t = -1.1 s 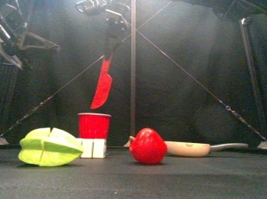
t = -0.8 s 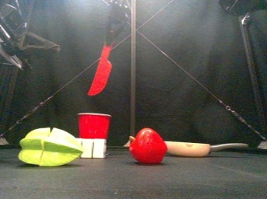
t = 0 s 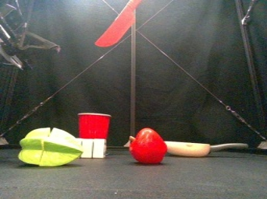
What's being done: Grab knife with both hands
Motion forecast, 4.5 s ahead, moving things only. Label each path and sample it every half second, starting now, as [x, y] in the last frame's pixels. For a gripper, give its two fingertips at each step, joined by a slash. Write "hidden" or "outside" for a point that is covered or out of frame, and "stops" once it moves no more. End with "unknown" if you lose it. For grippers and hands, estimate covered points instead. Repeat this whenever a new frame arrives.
red plastic knife: [121, 22] [139, 9] [156, 43] [156, 53] [155, 55] [153, 55] [152, 54] [151, 54] [152, 53] [154, 56]
left gripper: [60, 48]/[57, 50] [60, 48]/[57, 50] [55, 40]/[56, 44] [78, 42]/[83, 52] [103, 43]/[107, 54] [123, 48]/[120, 57] [127, 54]/[121, 60] [129, 57]/[122, 61] [129, 59]/[125, 61] [127, 60]/[124, 60]
right gripper: outside outside [191, 26]/[192, 29] [189, 37]/[191, 39] [186, 40]/[188, 41] [184, 40]/[185, 41] [182, 39]/[183, 41] [181, 39]/[183, 41] [182, 39]/[183, 41] [184, 47]/[186, 48]

